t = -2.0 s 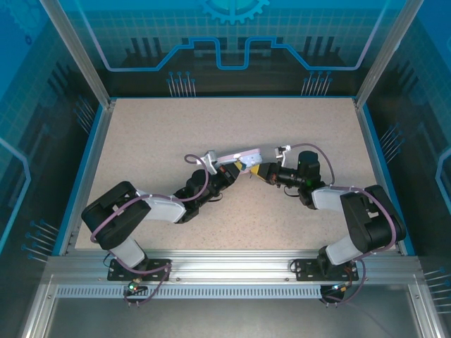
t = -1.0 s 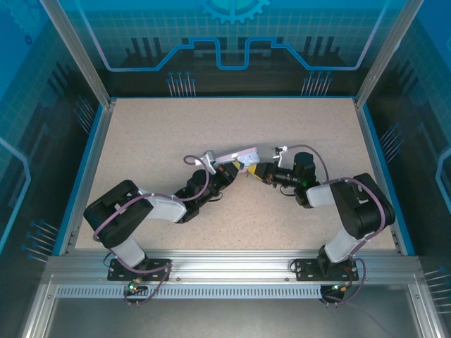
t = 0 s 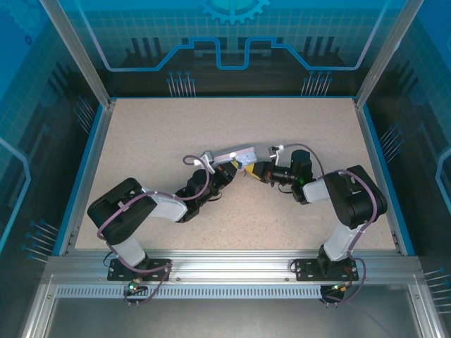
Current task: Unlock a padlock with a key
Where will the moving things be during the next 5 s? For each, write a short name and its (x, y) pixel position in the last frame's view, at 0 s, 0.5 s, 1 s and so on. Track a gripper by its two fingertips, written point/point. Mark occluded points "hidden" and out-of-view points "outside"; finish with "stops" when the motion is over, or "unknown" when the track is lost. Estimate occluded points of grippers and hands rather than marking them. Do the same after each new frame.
small blue padlock: (239, 164) (238, 163) (237, 163) (238, 164) (239, 166) (240, 167) (240, 166) (239, 166) (238, 167) (239, 173) (237, 178)
small metal key on ring: (245, 170) (244, 169) (243, 170) (244, 171) (246, 172) (247, 172) (246, 172) (244, 171) (243, 173) (243, 178) (241, 184)
robot's left gripper: (234, 162)/(234, 162) (233, 161)/(234, 161) (233, 161)/(233, 161) (234, 163)/(234, 163) (235, 164)/(235, 164) (236, 165)/(236, 165) (235, 164)/(235, 163) (236, 164)/(236, 164) (235, 163)/(235, 163) (236, 171)/(236, 171) (234, 181)/(239, 176)
robot's right gripper: (248, 167)/(248, 167) (246, 167)/(246, 167) (245, 167)/(245, 167) (246, 169)/(246, 169) (248, 170)/(248, 170) (248, 170)/(248, 170) (248, 169)/(248, 169) (245, 169)/(245, 169) (243, 168)/(243, 168) (244, 177)/(244, 177) (240, 183)/(240, 183)

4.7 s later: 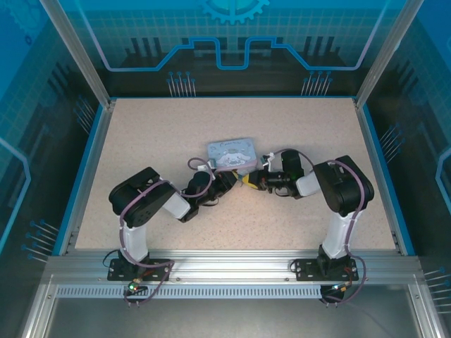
small blue padlock: (239, 176) (236, 180) (233, 183) (231, 184) (229, 184) (229, 183) (228, 181) (228, 179) (227, 178) stops
small metal key on ring: (243, 181) (240, 186) (236, 190) (234, 191) (232, 192) (232, 190) (232, 189) (232, 187) (231, 186) stops
robot's left gripper: (235, 175)/(237, 173) (230, 183)/(236, 178) (227, 185)/(232, 180) (228, 185)/(230, 182) (229, 184)/(230, 183) (228, 182)/(228, 182) (225, 180)/(226, 179) stops
robot's right gripper: (244, 179)/(244, 179) (239, 184)/(239, 184) (236, 188)/(236, 188) (234, 190)/(234, 190) (234, 189)/(236, 191) (240, 184)/(247, 182) (240, 199)/(248, 191) (234, 193)/(240, 185) (232, 188)/(238, 181) (232, 184)/(236, 180) (232, 183)/(235, 179)

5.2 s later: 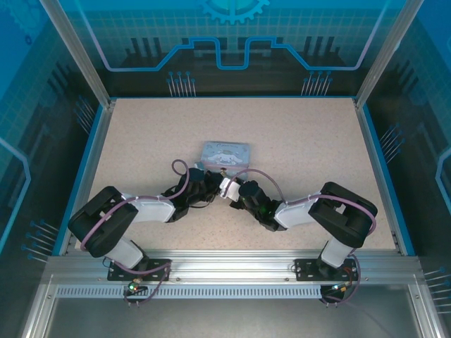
small blue padlock: (225, 176) (223, 176) (223, 177) (224, 179) (222, 181) (221, 183) (220, 184) (221, 184) (225, 184) (230, 184) (230, 184)
robot's left gripper: (224, 177)/(225, 176) (224, 178)/(224, 177) (223, 179)/(224, 178) (224, 181)/(224, 180) (221, 185)/(222, 184) (213, 192)/(220, 181) (169, 171)/(182, 155) (188, 158)/(203, 145) (202, 162)/(215, 151) (196, 161)/(212, 151) (208, 151)/(222, 144)
robot's right gripper: (231, 183)/(235, 178) (233, 181)/(233, 180) (232, 183)/(232, 182) (231, 186)/(235, 182) (239, 181)/(250, 172) (243, 165)/(262, 159) (243, 162)/(262, 163) (236, 158)/(255, 162) (230, 149)/(249, 152) (249, 141)/(268, 144) (249, 182)/(258, 186)

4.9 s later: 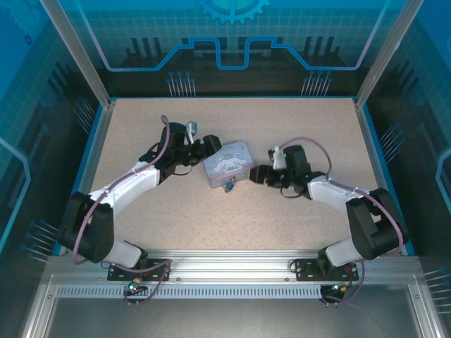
robot's left gripper: (205, 150)/(219, 143) (217, 152)/(229, 145) stops
robot's right gripper: (251, 172)/(261, 175) (236, 186)/(242, 190) (233, 184)/(238, 188) (230, 182)/(234, 185) (230, 182)/(233, 185) (229, 181)/(233, 184) (231, 184)/(232, 185) (233, 186)/(236, 187) (231, 183)/(235, 186) (228, 179)/(233, 183) (229, 176)/(237, 180)

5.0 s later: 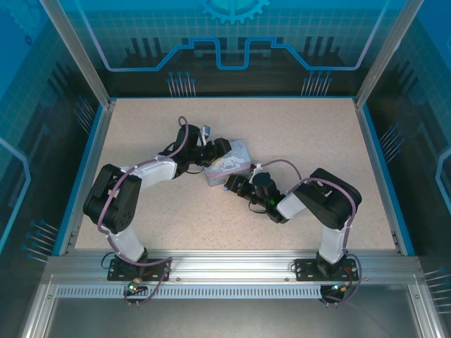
small blue padlock: (228, 184) (228, 182) (227, 181) (227, 181) (228, 181) (230, 181) (235, 178) (240, 175) stops
small metal key on ring: (226, 189) (225, 189) (224, 188) (223, 188) (225, 188) (227, 186) (232, 184) (236, 182) stops
robot's left gripper: (220, 153)/(231, 146) (220, 153)/(231, 146) (220, 153)/(231, 146) (220, 153)/(231, 146) (220, 153)/(230, 146) (222, 156)/(234, 150) (227, 160)/(239, 154) (229, 160)/(241, 154) stops
robot's right gripper: (230, 176)/(237, 180) (227, 175)/(234, 179) (226, 179)/(231, 182) (229, 183)/(230, 184) (230, 183)/(230, 183) (234, 181)/(234, 181) (242, 177)/(242, 177) (245, 175)/(245, 175) (248, 170)/(248, 170) (254, 169)/(256, 170) (249, 170)/(256, 174)

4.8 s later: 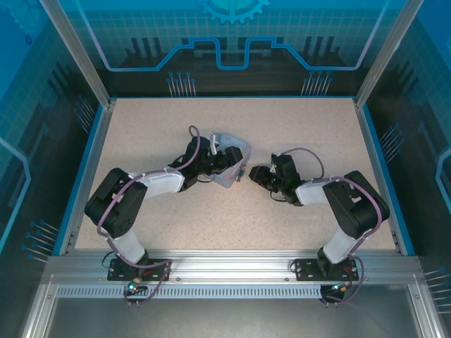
blue and pink tin box: (226, 161) (226, 161) (226, 161) (226, 161) (225, 161) (224, 161) (216, 161) (210, 161) stops
small blue padlock: (242, 172) (242, 172) (242, 172) (241, 172) (245, 169) (251, 164) (251, 180) (247, 206) (250, 209) stops
small metal key on ring: (239, 180) (239, 180) (239, 179) (238, 179) (242, 176) (248, 171) (249, 189) (248, 215) (248, 218) (250, 216) (251, 215)
robot's left gripper: (231, 159)/(242, 153) (231, 159)/(242, 153) (231, 159)/(242, 153) (231, 160)/(242, 153) (231, 160)/(242, 154) (230, 160)/(242, 154) (214, 159)/(227, 152) (192, 149)/(208, 140) (177, 157)/(194, 147) (166, 161)/(186, 151) (134, 163)/(160, 155)
robot's right gripper: (253, 170)/(259, 175) (246, 173)/(251, 176) (243, 172)/(247, 174) (243, 171)/(244, 172) (245, 170)/(245, 170) (252, 165)/(252, 165) (263, 169)/(263, 169) (248, 208)/(249, 208) (252, 208)/(253, 209) (260, 195)/(273, 198) (310, 156)/(335, 165)

